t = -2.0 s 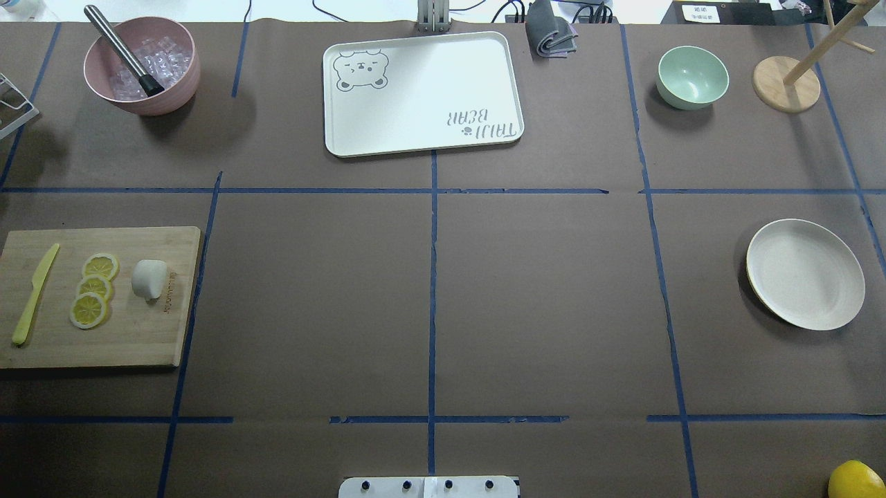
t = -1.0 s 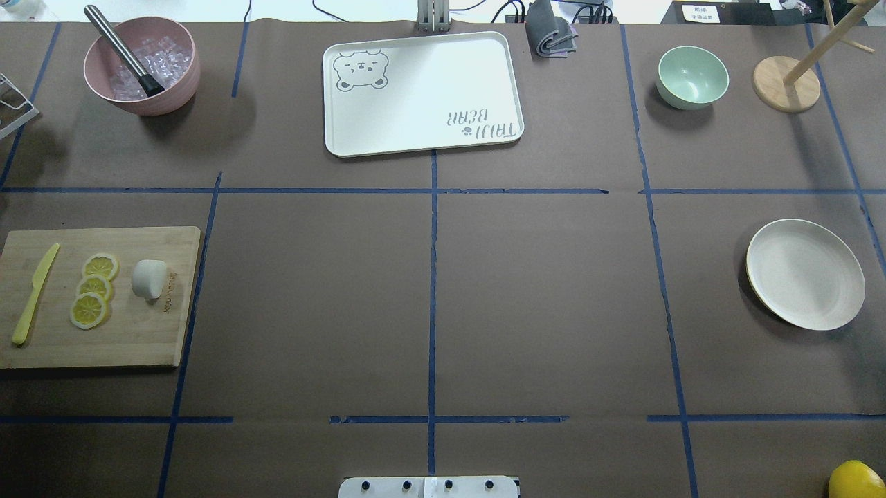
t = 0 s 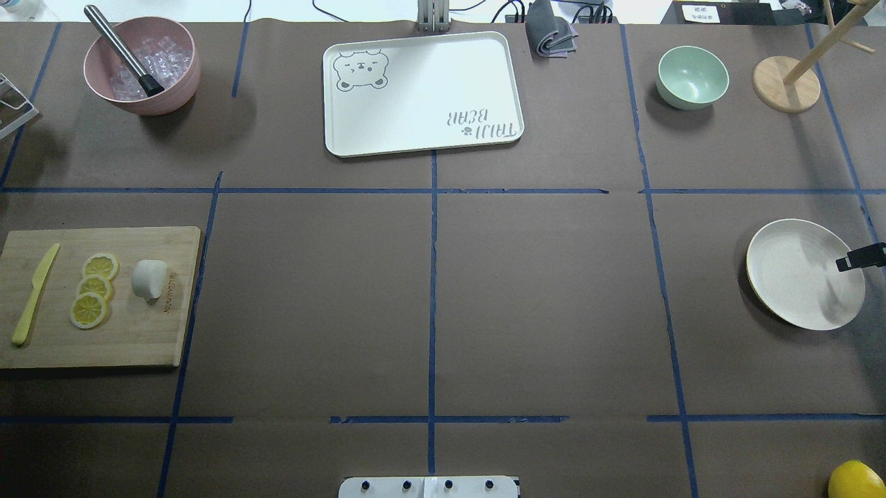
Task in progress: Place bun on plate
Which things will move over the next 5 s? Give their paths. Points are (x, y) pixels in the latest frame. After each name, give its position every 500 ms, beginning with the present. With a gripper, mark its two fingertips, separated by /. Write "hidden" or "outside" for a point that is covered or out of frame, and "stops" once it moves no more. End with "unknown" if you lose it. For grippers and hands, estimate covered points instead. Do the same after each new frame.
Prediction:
round white plate: (806, 274) (801, 273) (746, 256) (619, 212) (496, 203) (438, 241) (423, 264) stops
robot's right gripper: (837, 265)/(873, 261) (831, 269)/(847, 267) (807, 243)/(810, 242) (678, 203)/(680, 204) (543, 206)/(545, 207) (484, 252)/(486, 253) (472, 277)/(477, 278) (467, 271)/(500, 280) (512, 233)/(564, 239) (629, 173)/(684, 164) (796, 162)/(849, 141)

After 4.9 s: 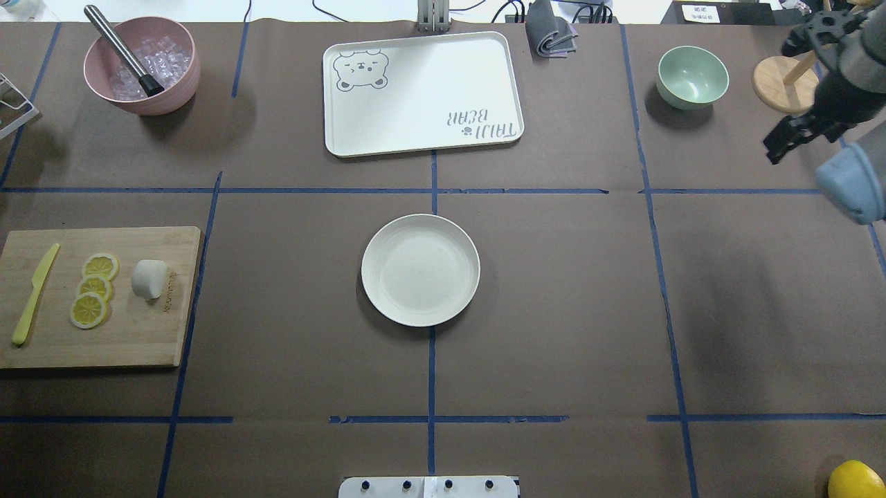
white bun: (150, 279) (150, 279) (150, 279) (150, 279) (150, 279) (150, 279) (152, 282) (201, 279) (286, 270) (372, 261) hidden
robot's left gripper: outside outside outside outside/(1, 185) (55, 217)/(106, 218) (121, 265)/(172, 264) (141, 280)/(180, 280) (158, 279)/(177, 279) (212, 257)/(231, 255) (341, 260)/(360, 255) (423, 270)/(440, 264)
robot's right gripper: (765, 160)/(818, 140) outside outside outside stops

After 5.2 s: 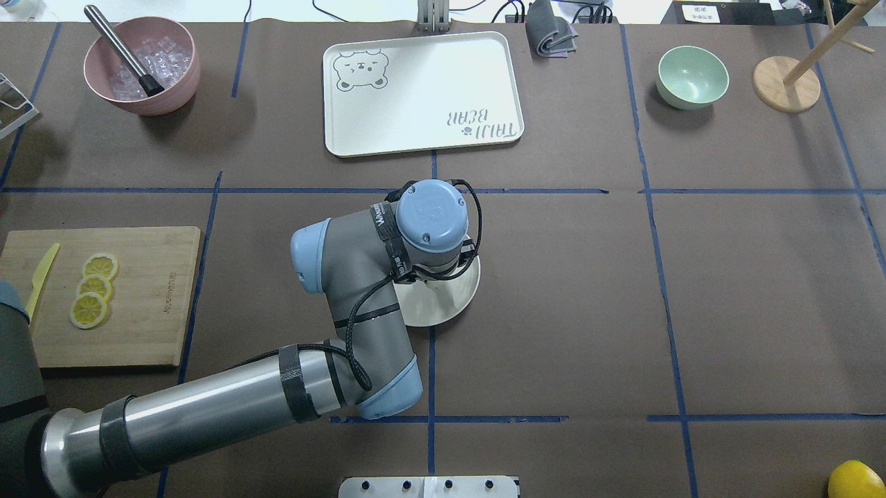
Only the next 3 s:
robot's left gripper: (425, 275)/(443, 269) (415, 274)/(459, 260) (340, 257)/(393, 252) (150, 224)/(202, 237) outside outside outside

